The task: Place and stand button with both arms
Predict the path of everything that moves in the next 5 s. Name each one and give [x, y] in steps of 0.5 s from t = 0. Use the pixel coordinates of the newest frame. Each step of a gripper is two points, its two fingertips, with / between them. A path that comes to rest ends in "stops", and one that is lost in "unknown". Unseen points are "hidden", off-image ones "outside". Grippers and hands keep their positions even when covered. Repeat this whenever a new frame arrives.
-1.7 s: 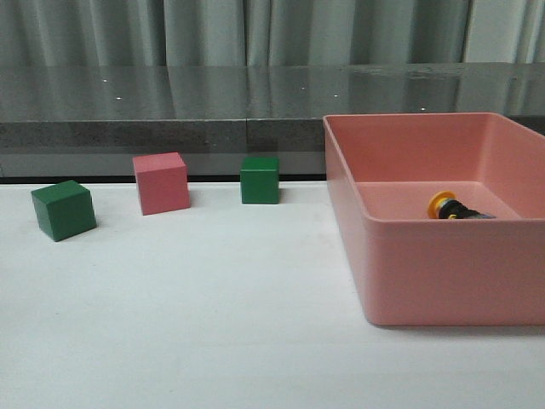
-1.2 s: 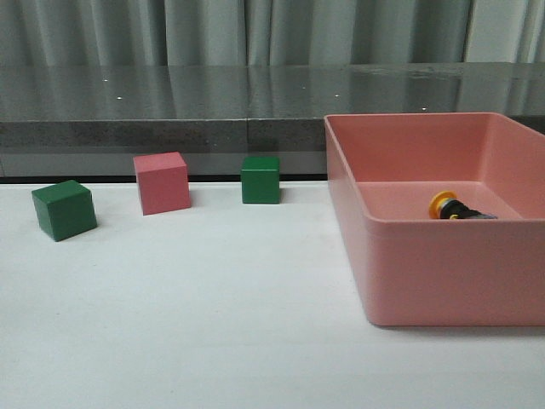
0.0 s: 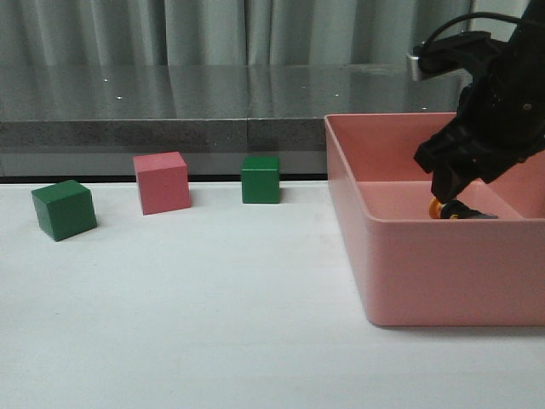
yellow-capped push button: [462, 212] hidden [442, 120] [346, 170] [249, 220] [172, 260] stops
robot's right gripper: [448, 187]/[484, 172] [464, 233]/[493, 221] [435, 130]/[462, 118] [239, 142]/[252, 118] [184, 256]/[193, 227] [181, 265]/[194, 221] [244, 77]/[244, 77] outside outside stops

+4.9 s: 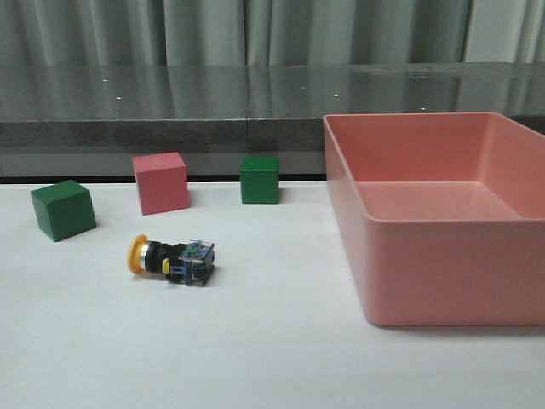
yellow-capped push button: [172, 260] [172, 260] [172, 260] [172, 260] [172, 260] [172, 260] [172, 260] [172, 260] [169, 251] [155, 207] [141, 163]
robot's left gripper: outside outside outside outside/[3, 105] [125, 92]/[111, 119] [133, 78]/[122, 100] [164, 173]/[150, 201] [176, 235]/[162, 263] [174, 261]/[163, 283] [165, 274]/[156, 286] [123, 154]/[111, 167]

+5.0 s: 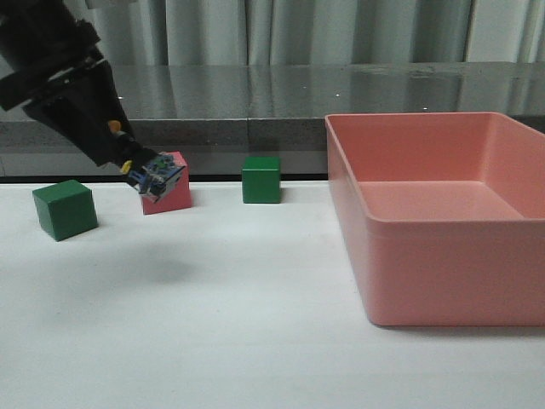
yellow-capped push button: [141, 163] [136, 193] [133, 218] [133, 236] [138, 241] [142, 242] stops
robot's left gripper: [123, 154]/[111, 167] [126, 158]/[111, 176] [126, 193]/[116, 214] [127, 200]/[118, 221] [128, 200]/[116, 230] [124, 192]/[111, 225] [42, 79]/[43, 93] outside outside outside outside

